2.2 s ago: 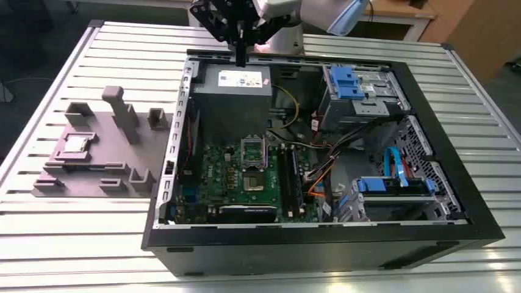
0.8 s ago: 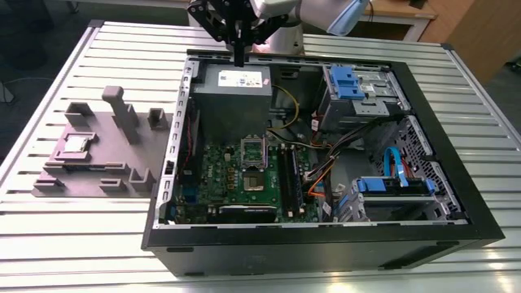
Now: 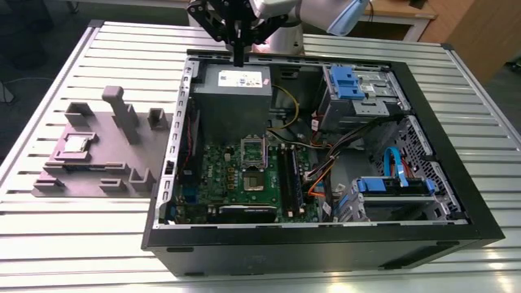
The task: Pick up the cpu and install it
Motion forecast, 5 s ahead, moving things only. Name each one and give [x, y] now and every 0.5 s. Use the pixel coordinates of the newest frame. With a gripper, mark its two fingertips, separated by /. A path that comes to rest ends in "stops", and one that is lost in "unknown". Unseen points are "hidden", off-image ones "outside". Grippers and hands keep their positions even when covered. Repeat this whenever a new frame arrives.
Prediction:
gripper: [240, 66]/[240, 66] [239, 66]/[239, 66] [237, 66]/[236, 66] [235, 66]/[235, 66] [235, 66]/[234, 66] [234, 66]/[234, 66] [233, 66]/[233, 66] stops

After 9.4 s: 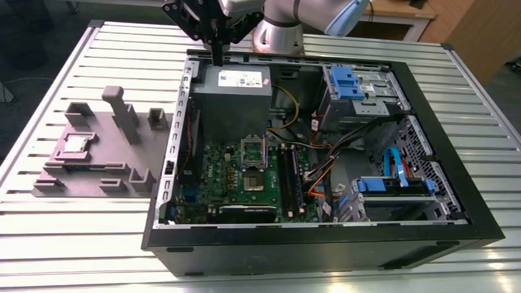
gripper: [220, 66]/[220, 66] [220, 66]/[219, 66] [219, 66]/[219, 66] [218, 66]/[218, 66] [215, 66]/[215, 66] [213, 66]/[213, 66] [213, 66]/[213, 66] [213, 66]/[212, 66] [212, 66]/[212, 66] [212, 66]/[211, 66] [207, 65]/[207, 65]

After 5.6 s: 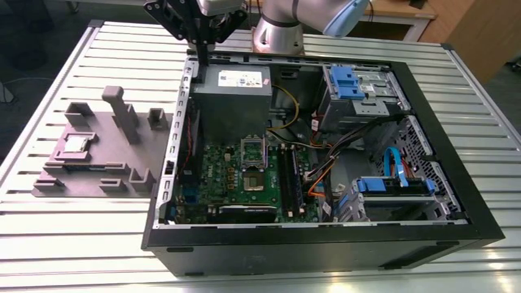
gripper: [206, 65]/[206, 65] [204, 65]/[203, 65] [202, 65]/[202, 65] [200, 65]/[200, 65] [196, 65]/[196, 65] [195, 65]/[195, 65] [192, 65]/[192, 65] [190, 65]/[190, 65] stops

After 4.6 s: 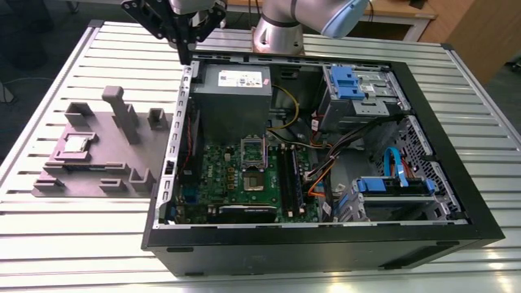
gripper: [189, 65]/[188, 65] [188, 65]/[188, 65] [186, 65]/[186, 65] [183, 65]/[183, 65] [182, 65]/[182, 65] [181, 65]/[181, 65] [180, 65]/[180, 65] [179, 65]/[178, 65] stops

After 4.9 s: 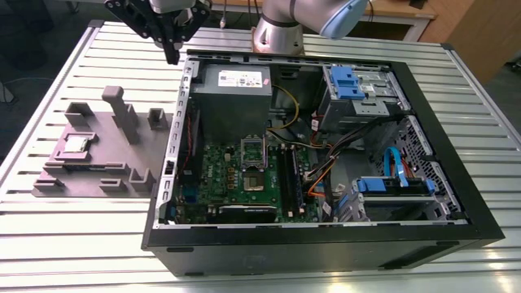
gripper: [176, 65]/[175, 65] [171, 65]/[171, 65] [171, 65]/[171, 65] [171, 65]/[170, 65] [168, 65]/[168, 65] [166, 65]/[166, 65] [166, 65]/[165, 65] stops

